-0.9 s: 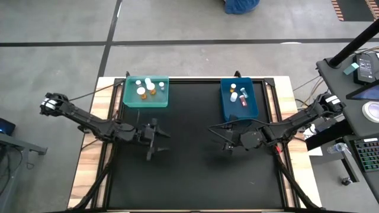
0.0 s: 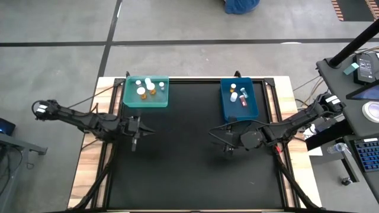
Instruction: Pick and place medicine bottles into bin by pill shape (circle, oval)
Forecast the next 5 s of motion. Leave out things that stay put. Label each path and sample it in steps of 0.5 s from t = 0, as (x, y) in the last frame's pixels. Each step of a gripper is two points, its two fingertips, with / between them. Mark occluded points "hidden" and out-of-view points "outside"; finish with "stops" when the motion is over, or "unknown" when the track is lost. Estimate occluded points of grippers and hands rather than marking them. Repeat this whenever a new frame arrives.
left gripper: (156, 131)/(155, 133) (150, 125)/(149, 127) (143, 120)/(143, 121) (143, 119)/(143, 120) (147, 121)/(147, 122) (149, 122)/(149, 123) stops
right gripper: (210, 142)/(213, 129) (220, 141)/(221, 127) (229, 139)/(229, 125) (237, 136)/(237, 122) (244, 131)/(245, 117) (250, 127)/(251, 114) (249, 123)/(252, 111) (247, 118)/(252, 107) (246, 112)/(253, 102) stops

